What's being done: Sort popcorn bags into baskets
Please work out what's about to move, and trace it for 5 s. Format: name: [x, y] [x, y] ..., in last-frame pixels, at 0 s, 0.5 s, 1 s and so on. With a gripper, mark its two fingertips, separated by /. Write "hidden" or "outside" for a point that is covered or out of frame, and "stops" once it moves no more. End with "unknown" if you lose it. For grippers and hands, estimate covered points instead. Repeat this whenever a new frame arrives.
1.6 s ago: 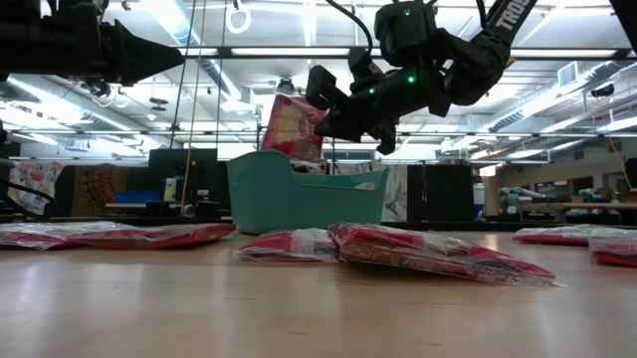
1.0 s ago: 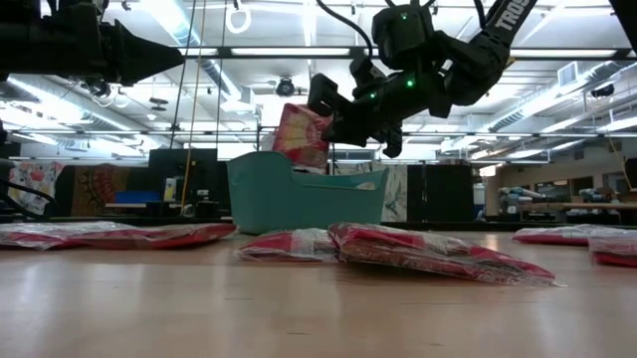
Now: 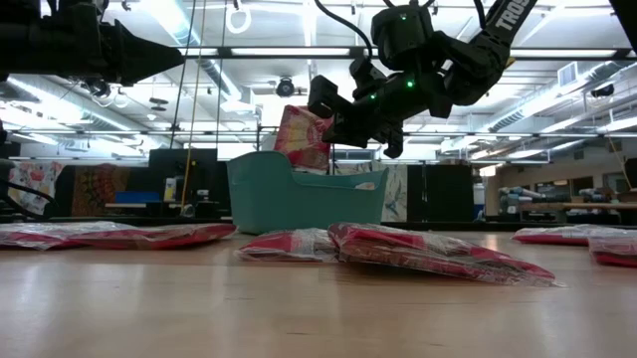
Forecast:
red popcorn bag: [572, 236] [572, 236] [572, 236] [572, 236] [572, 236] [564, 236] [545, 236] [525, 237] [502, 236] [476, 236] [460, 236]
robot's right gripper: [324, 137]/[324, 138] [324, 136]/[325, 137] [318, 138]/[326, 143] [283, 132]/[290, 136] [329, 175]/[334, 188] [510, 196]/[515, 200] [576, 212]/[582, 205] [559, 243]/[566, 239] [397, 185]/[403, 191] [429, 170]/[428, 172] [413, 202]/[412, 203]

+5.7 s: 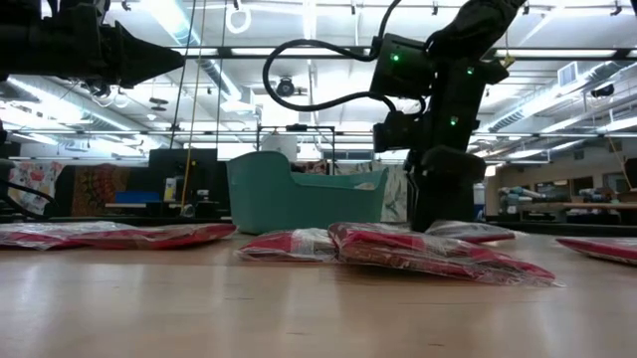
red popcorn bag: [451, 233] [429, 211] [395, 150] [347, 119] [312, 151] hidden hidden hidden hidden hidden hidden
red popcorn bag: [438, 254] [438, 254] [438, 254] [438, 254] [438, 254] [438, 254] [438, 254] [438, 254] [438, 254] [438, 254] [416, 242]
robot's right gripper: [419, 240]/[417, 238] [401, 208]/[401, 208] [368, 138]/[368, 138] [333, 109]/[333, 109] [294, 131]/[294, 131] [295, 172]/[295, 168] [282, 118]/[285, 118] [288, 117]/[289, 127] [340, 149]/[344, 163] [409, 221]/[403, 223] [405, 233]/[398, 222]

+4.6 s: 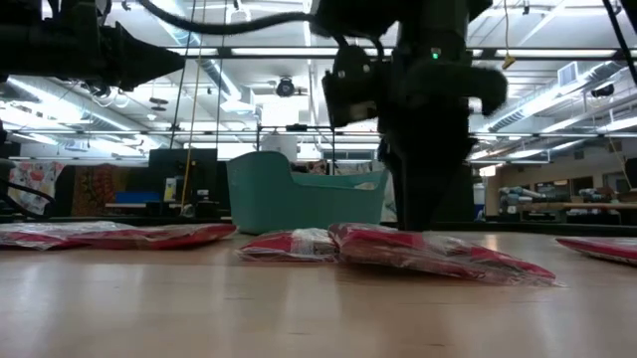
red popcorn bag: [438, 254] [413, 241] [411, 240] [411, 240] [412, 238] [412, 223] [412, 198] [411, 171] [407, 139] [378, 135] [343, 137]
robot's left gripper: [184, 64]/[183, 59] [184, 65]/[184, 61] [184, 65]/[184, 61] [184, 66]/[184, 61] [184, 66]/[184, 61] [184, 65]/[184, 61] [184, 66]/[184, 62] [183, 68]/[176, 63] [192, 73]/[185, 67] [195, 74]/[190, 70] [195, 74]/[190, 70]
robot's right gripper: [412, 235]/[404, 235] [403, 232]/[396, 221] [390, 215]/[384, 206] [393, 241]/[383, 219] [402, 261]/[395, 246] [390, 239]/[389, 238] [378, 168]/[378, 168] [377, 130]/[377, 130] [380, 94]/[380, 94] [354, 64]/[354, 64] [330, 96]/[330, 96]

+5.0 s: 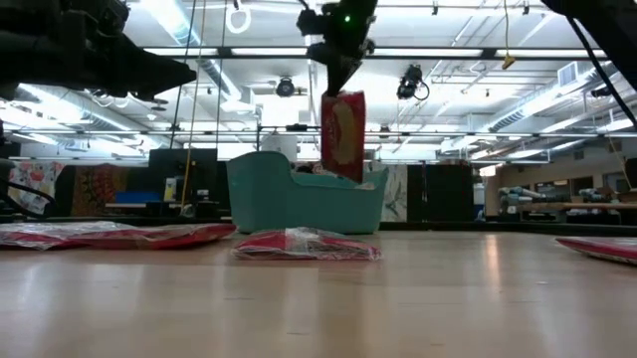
red popcorn bag: [609, 250] [609, 250] [609, 250] [609, 250] [609, 250] [608, 251] [565, 249] [488, 243] [430, 241] stops
red popcorn bag: [304, 245] [304, 245] [304, 245] [304, 245] [304, 245] [297, 245] [287, 247] stops
robot's right gripper: [330, 96]/[330, 96] [275, 119]/[279, 122] [277, 115]/[281, 121] [278, 100]/[279, 105] [448, 163]/[445, 166] outside [561, 254]/[555, 252] [352, 201]/[352, 199] [350, 175]/[354, 174] [403, 200]/[412, 193] [471, 206]/[450, 193]

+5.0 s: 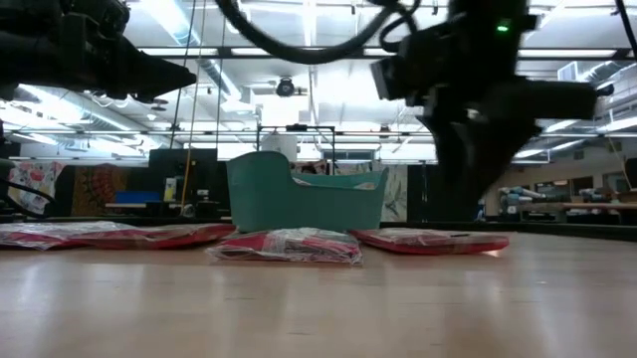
red popcorn bag: [430, 241] [431, 240] [427, 237] [406, 218] [379, 181] [355, 126] [358, 94] [368, 109] [357, 138] [342, 140] [333, 143]
robot's right gripper: [471, 206]/[450, 193] [482, 254]/[462, 233] [474, 261]/[472, 259] [431, 209]/[431, 209] [407, 140]/[407, 140] [392, 75]/[392, 75] [392, 55]/[392, 55] [392, 75]/[392, 75] [374, 104]/[374, 104] [345, 105]/[346, 106] [334, 96]/[336, 99]

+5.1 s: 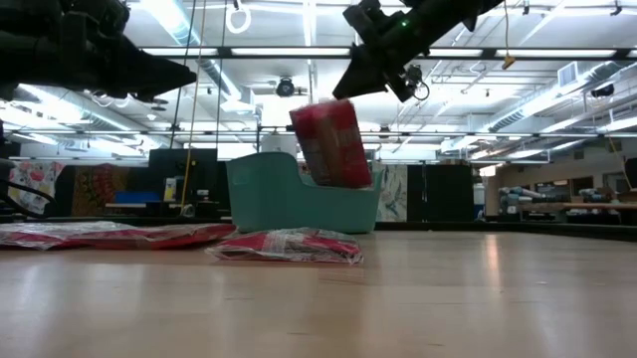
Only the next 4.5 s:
red popcorn bag: [331, 143] [331, 177] [331, 177] [331, 177] hidden hidden hidden hidden hidden hidden
robot's right gripper: [333, 94]/[335, 97] [308, 94]/[310, 96] [316, 111]/[317, 112] [363, 156]/[365, 154] [345, 188]/[347, 185] [323, 158]/[327, 154] [362, 174]/[365, 171] [373, 154]/[375, 153] [375, 157]/[378, 157] [376, 158]/[379, 158]

